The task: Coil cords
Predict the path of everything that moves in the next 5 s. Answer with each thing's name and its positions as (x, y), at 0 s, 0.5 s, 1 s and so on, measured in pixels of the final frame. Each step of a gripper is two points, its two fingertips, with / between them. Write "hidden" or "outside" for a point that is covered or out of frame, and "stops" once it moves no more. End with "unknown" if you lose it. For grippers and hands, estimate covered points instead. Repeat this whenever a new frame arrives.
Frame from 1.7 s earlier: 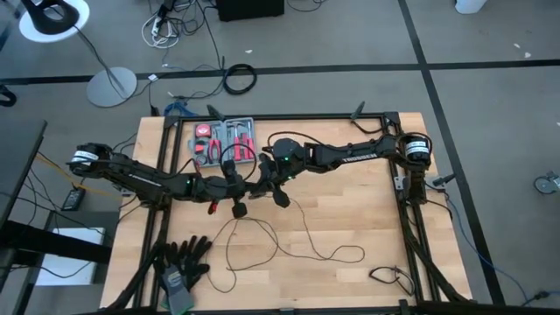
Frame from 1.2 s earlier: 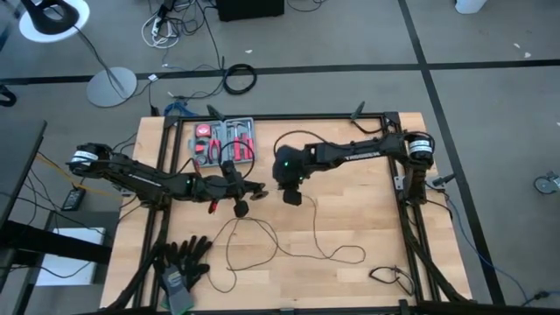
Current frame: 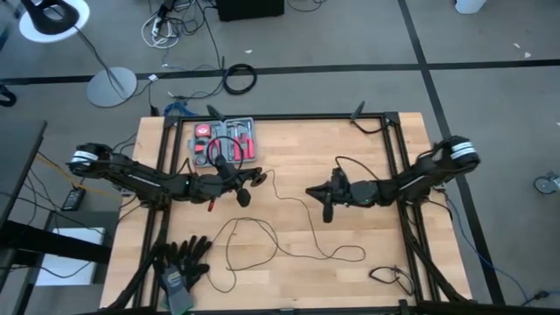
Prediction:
black spool: (259, 179) (260, 179) (260, 179) (259, 179) (259, 179) (260, 179) (261, 179) (260, 174) (258, 167) (256, 164) (255, 172)
robot's left gripper: (254, 171)/(254, 171) (254, 169)/(254, 169) (254, 170)/(254, 170) (254, 171)/(254, 171) (254, 171)/(254, 171) (255, 171)/(255, 171) (255, 170)/(255, 170) (258, 168)/(258, 168) (253, 155)/(253, 155) (250, 154)/(250, 154) (252, 163)/(252, 163)
robot's right gripper: (305, 192)/(305, 191) (280, 199)/(281, 197) (281, 199)/(281, 198) (281, 199)/(282, 197) (281, 200)/(282, 196) (283, 197)/(284, 192) (286, 193)/(286, 193) (280, 192)/(280, 192) (274, 191)/(274, 191) (259, 211)/(259, 211) (255, 208)/(255, 208)

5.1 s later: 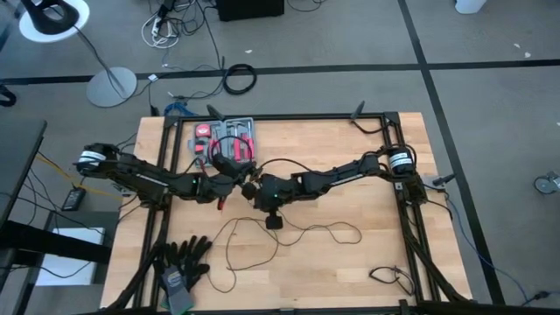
black spool: (255, 173) (257, 180) (259, 188) (262, 193) (264, 195) (265, 195) (262, 184) (260, 173) stops
robot's left gripper: (252, 165)/(252, 165) (259, 179)/(259, 179) (263, 192)/(263, 192) (266, 186)/(266, 186) (264, 190)/(264, 190) (266, 184)/(266, 184) (260, 171)/(260, 171) (255, 162)/(255, 162) (258, 163)/(258, 163) stops
robot's right gripper: (255, 207)/(255, 207) (264, 204)/(264, 204) (270, 204)/(270, 204) (265, 204)/(265, 204) (276, 193)/(276, 193) (282, 199)/(282, 199) (294, 209)/(295, 206) (307, 205)/(308, 203) (291, 194)/(291, 193) stops

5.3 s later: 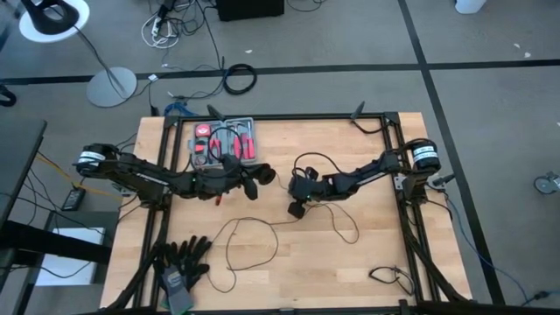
thin black cord: (277, 228) (275, 230) (269, 230) (267, 231) (266, 233) (265, 234) (266, 234) (267, 233) (270, 229) stops
black spool: (267, 176) (267, 171) (261, 172) (258, 174) (255, 179) (252, 189) (254, 201) (258, 200) (267, 188) (271, 186) (275, 184)
robot's left gripper: (262, 166)/(262, 166) (261, 161)/(261, 161) (257, 164)/(257, 164) (256, 171)/(256, 171) (254, 166)/(254, 166) (254, 180)/(254, 180) (257, 196)/(257, 196) (258, 192)/(258, 192) (265, 178)/(265, 178) (268, 165)/(268, 165) (271, 167)/(271, 167)
robot's right gripper: (289, 193)/(289, 192) (279, 203)/(279, 203) (261, 207)/(261, 207) (258, 211)/(258, 211) (255, 213)/(255, 213) (253, 214)/(253, 214) (259, 211)/(259, 211) (276, 219)/(276, 219) (297, 208)/(297, 208) (315, 186)/(315, 186) (327, 186)/(328, 184)

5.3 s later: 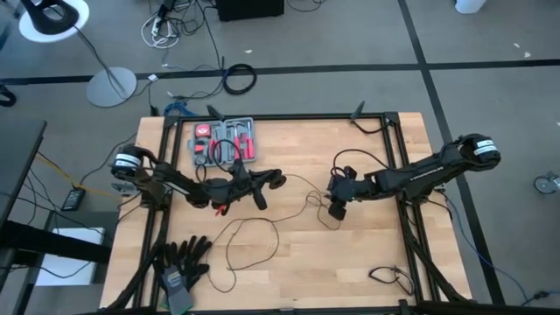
robot's left gripper: (273, 171)/(273, 171) (274, 174)/(274, 174) (275, 178)/(275, 178) (274, 179)/(274, 179) (270, 173)/(270, 173) (269, 172)/(269, 172) (274, 179)/(274, 179) (275, 179)/(275, 179) (276, 182)/(276, 182) (277, 183)/(277, 183) (276, 189)/(276, 189)
robot's right gripper: (325, 197)/(327, 190) (339, 198)/(342, 192) (323, 185)/(326, 179) (306, 183)/(309, 177) (299, 175)/(303, 168) (300, 183)/(302, 178) (299, 189)/(301, 184) (286, 192)/(287, 187) (285, 192)/(285, 190) (286, 192)/(286, 192) (288, 195)/(288, 195)

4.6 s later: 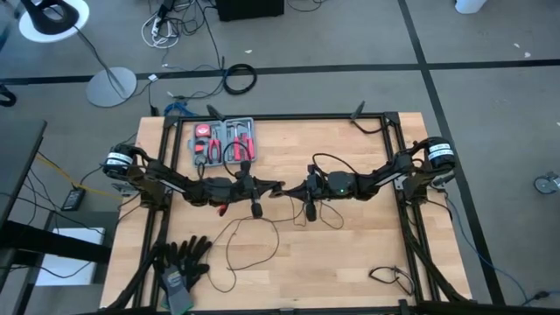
black spool: (277, 191) (279, 193) (281, 196) (282, 198) (282, 200) (283, 201) (283, 200) (277, 192) (274, 188) (282, 180) (282, 171)
robot's left gripper: (276, 184)/(276, 184) (276, 190)/(276, 190) (277, 193)/(278, 193) (278, 196)/(278, 196) (280, 198)/(280, 198) (281, 199)/(281, 199) (280, 198)/(280, 198) (272, 187)/(272, 187) (270, 184)/(270, 184) (277, 175)/(277, 175) (277, 167)/(277, 167)
robot's right gripper: (286, 193)/(286, 193) (288, 195)/(288, 195) (289, 196)/(289, 196) (289, 197)/(289, 197) (290, 199)/(290, 199) (290, 199)/(290, 199) (290, 199)/(290, 199) (294, 193)/(295, 188) (303, 194)/(304, 189) (295, 207)/(295, 203) (286, 205)/(286, 201)

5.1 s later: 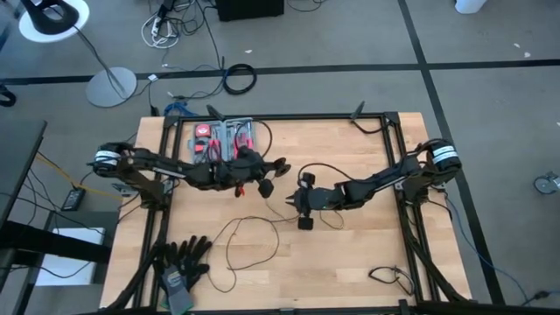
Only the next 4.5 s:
black spool: (282, 169) (282, 164) (283, 163) (283, 162) (282, 164) (279, 171) (279, 166) (279, 161) (278, 158) (277, 157)
robot's left gripper: (276, 164)/(276, 164) (274, 158)/(274, 158) (275, 159)/(275, 159) (276, 156)/(276, 156) (272, 158)/(272, 158) (270, 168)/(270, 168) (275, 163)/(275, 163) (265, 152)/(265, 153) stops
robot's right gripper: (287, 201)/(287, 198) (274, 196)/(275, 192) (268, 196)/(270, 188) (268, 193)/(270, 189) (271, 194)/(271, 193) (280, 178)/(280, 178) (284, 180)/(285, 178) (281, 190)/(283, 184) (284, 180)/(286, 175) (284, 176)/(286, 172)

